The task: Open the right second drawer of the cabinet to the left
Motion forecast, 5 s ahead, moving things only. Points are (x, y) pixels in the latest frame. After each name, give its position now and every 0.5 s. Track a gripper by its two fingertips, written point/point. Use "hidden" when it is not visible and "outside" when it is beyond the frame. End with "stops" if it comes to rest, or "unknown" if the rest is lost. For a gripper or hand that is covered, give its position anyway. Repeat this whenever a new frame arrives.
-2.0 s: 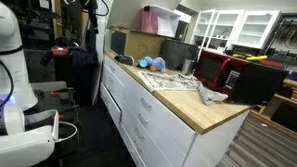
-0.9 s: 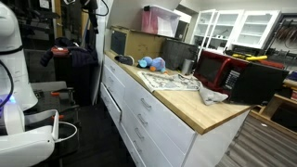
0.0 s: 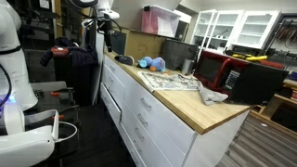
gripper: (111, 52)/(110, 47) (118, 70)/(119, 66) (123, 81)/(126, 77) (123, 81)/(126, 78) (121, 85)/(128, 81) (125, 95)/(134, 90) (128, 103)/(138, 97) (131, 104)/(140, 99) (129, 107)/(139, 101) (128, 112)/(137, 105) (122, 116)/(132, 109)

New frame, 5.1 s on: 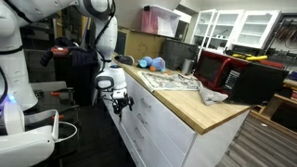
gripper: (121, 117)/(131, 111) (124, 119)/(133, 113) (127, 122)/(137, 116) (131, 122)/(140, 116) (132, 122)/(141, 116) (132, 122)/(141, 116) (130, 121)/(140, 116) (130, 123)/(141, 119) (133, 128)/(144, 123) (132, 131)/(142, 123) (131, 132)/(140, 124)

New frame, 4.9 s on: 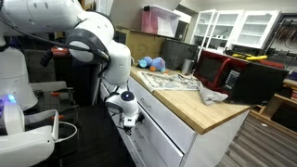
white drawer with metal handle: (144, 125) (143, 126) (142, 127) (141, 127) (141, 127) (141, 127) (141, 127) (141, 127) (141, 127) (140, 128) (139, 128)
gripper: (131, 131)/(141, 124) (129, 132)/(139, 124) (122, 134)/(133, 126) (123, 128)/(135, 122) (124, 125)/(136, 119) (125, 120)/(138, 115) (128, 115)/(140, 111) (129, 115)/(141, 111) (128, 122)/(139, 117) (127, 126)/(138, 120) (124, 127)/(135, 122)

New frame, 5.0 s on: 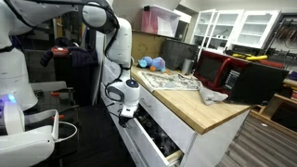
white drawer with metal handle: (139, 128) (136, 129) (134, 130) (132, 130) stops
gripper: (124, 127)/(135, 122) (119, 130)/(130, 124) (114, 133)/(125, 127) (107, 136)/(119, 129) (104, 137)/(116, 130) (108, 128)/(120, 122) (110, 121)/(122, 115) (121, 108)/(130, 101) (131, 101)/(134, 92) (134, 102)/(134, 92) (132, 105)/(132, 95)

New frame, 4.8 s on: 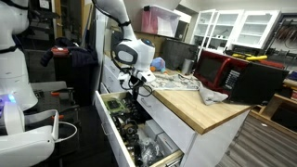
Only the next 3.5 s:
gripper: (133, 102)/(134, 92) (124, 109)/(124, 100) (121, 100)/(118, 91) (121, 84)/(116, 76) (121, 72)/(115, 65) (125, 64)/(119, 56) (121, 56)/(115, 49) (114, 52)/(108, 44)

